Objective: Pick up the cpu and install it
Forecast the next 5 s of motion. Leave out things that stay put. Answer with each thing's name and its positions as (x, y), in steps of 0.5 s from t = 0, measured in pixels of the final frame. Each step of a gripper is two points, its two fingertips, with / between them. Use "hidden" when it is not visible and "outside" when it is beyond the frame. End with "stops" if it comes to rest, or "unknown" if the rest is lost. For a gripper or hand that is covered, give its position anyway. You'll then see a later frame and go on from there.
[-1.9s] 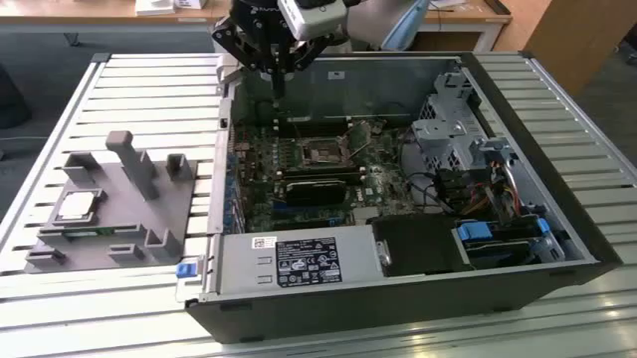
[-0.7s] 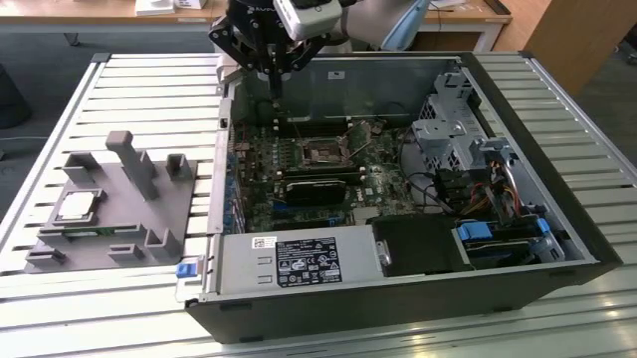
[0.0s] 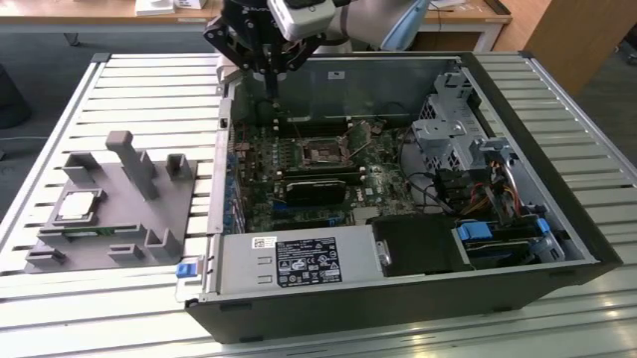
gripper: (274, 105)/(273, 105) (272, 105)/(272, 105) (271, 105)/(270, 105) (269, 105)/(269, 105) (268, 105)/(267, 105) (266, 105)/(266, 105) (265, 105)/(265, 105) (264, 105)/(264, 105) stops

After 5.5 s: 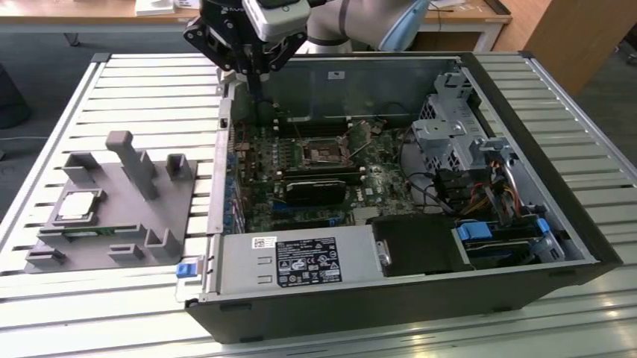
gripper: (258, 105)/(258, 105) (256, 105)/(255, 106) (254, 106)/(253, 106) (251, 106)/(251, 106) (249, 106)/(249, 106) (247, 106)/(247, 106) (245, 106)/(245, 106) (243, 106)/(243, 106) (241, 106)/(241, 106) stops

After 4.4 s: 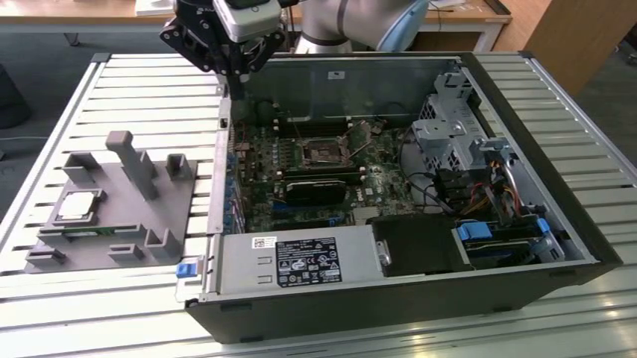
gripper: (240, 106)/(239, 106) (238, 106)/(237, 106) (236, 106)/(235, 106) (234, 107)/(233, 107) (232, 107)/(231, 107) (229, 107)/(229, 107) (227, 107)/(227, 107) (225, 107)/(225, 107) (223, 107)/(222, 107) stops

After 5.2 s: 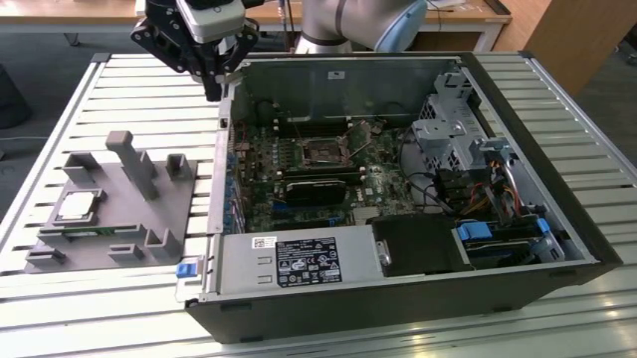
gripper: (217, 107)/(217, 107) (215, 107)/(214, 107) (212, 108)/(212, 108) (210, 108)/(209, 108) (207, 108)/(207, 108) (204, 108)/(204, 108) (202, 108)/(201, 108) (199, 108)/(199, 108) (197, 108)/(196, 108) stops

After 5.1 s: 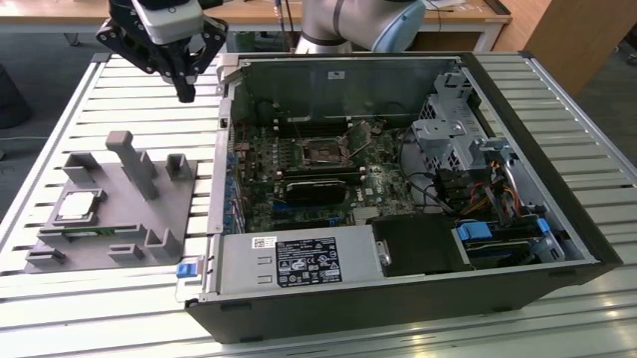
gripper: (191, 109)/(191, 109) (189, 109)/(189, 109) (186, 109)/(186, 109) (183, 109)/(183, 109) (180, 109)/(180, 109) (177, 109)/(176, 109) (170, 110)/(170, 110) (163, 110)/(162, 110) (155, 110)/(154, 110) (148, 110)/(148, 110) (142, 111)/(142, 111)

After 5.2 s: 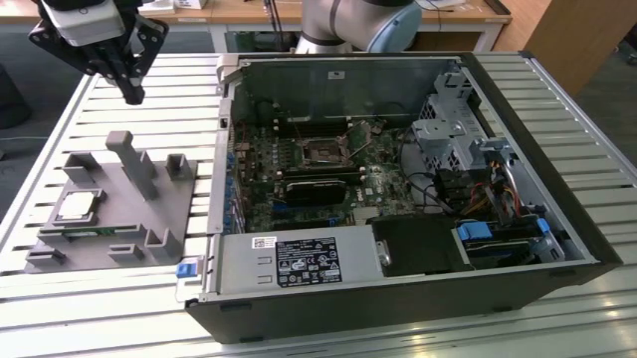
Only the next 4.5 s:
gripper: (140, 111)/(140, 111) (135, 111)/(134, 111) (129, 112)/(128, 112) (122, 112)/(121, 112) (115, 112)/(115, 112) (105, 113)/(105, 113) (91, 113)/(91, 113) (74, 114)/(74, 114) (55, 115)/(54, 115) (34, 116)/(33, 116)

